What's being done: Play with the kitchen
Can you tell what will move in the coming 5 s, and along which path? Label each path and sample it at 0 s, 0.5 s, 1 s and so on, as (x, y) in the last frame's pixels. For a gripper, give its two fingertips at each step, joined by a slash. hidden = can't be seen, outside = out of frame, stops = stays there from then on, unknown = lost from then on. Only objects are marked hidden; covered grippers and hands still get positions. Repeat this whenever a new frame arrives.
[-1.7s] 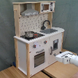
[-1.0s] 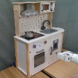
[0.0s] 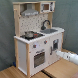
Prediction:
gripper: (56, 51)/(60, 53) (55, 50)/(58, 53) (54, 50)/(57, 53) (53, 49)/(55, 53) (52, 49)/(54, 54) (51, 50)/(53, 55) (51, 50)/(52, 56) (51, 50)/(51, 56) (50, 49)/(50, 55) (47, 48)/(47, 55) (44, 48)/(44, 54)

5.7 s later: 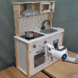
white toy oven door with window and grey handle: (39, 60) (39, 60) (39, 60) (40, 60) (40, 61) (41, 61) (41, 62) (42, 62) (42, 62) (43, 63) (43, 63)
gripper: (43, 48)/(43, 54) (42, 48)/(43, 53) (41, 48)/(43, 54) (42, 51)/(42, 51) (43, 51)/(43, 51) (44, 51)/(44, 51) (45, 51)/(45, 51) (45, 52)/(45, 52) (46, 52)/(46, 52) (46, 53)/(46, 53) (46, 54)/(46, 54)

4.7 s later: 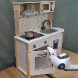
gripper: (46, 53)/(46, 53) (46, 52)/(46, 55) (46, 50)/(46, 56) (45, 46)/(46, 53) (45, 43)/(46, 49) (45, 40)/(47, 46) (46, 36)/(48, 42) (47, 33)/(50, 39) (48, 31)/(51, 37) (47, 32)/(52, 36) (47, 31)/(52, 35)

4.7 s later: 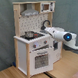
gripper: (47, 32)/(52, 36) (47, 30)/(52, 34) (48, 28)/(53, 32) (49, 29)/(55, 31) (50, 30)/(57, 32) (50, 32)/(57, 33) (50, 34)/(56, 35) (49, 37)/(55, 37) (48, 40)/(54, 39) (48, 42)/(54, 41) (47, 44)/(53, 43)

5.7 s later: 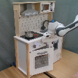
white toy oven door with window and grey handle: (42, 62) (42, 62) (42, 62) (42, 62) (42, 62) (42, 62) (43, 63) (43, 63) (43, 64) (44, 65) (44, 66)
gripper: (49, 44)/(49, 44) (49, 45)/(49, 45) (49, 46)/(49, 46) (49, 47)/(49, 47) (51, 50)/(51, 50) (51, 51)/(51, 51) (51, 52)/(51, 52) (51, 53)/(51, 53) (52, 55)/(52, 55) (53, 56)/(53, 56) (54, 58)/(54, 58)

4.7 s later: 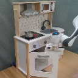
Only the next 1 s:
white toy oven door with window and grey handle: (44, 65) (44, 66) (44, 67)
gripper: (53, 57)/(53, 57) (55, 59)/(55, 59) (51, 59)/(59, 60)

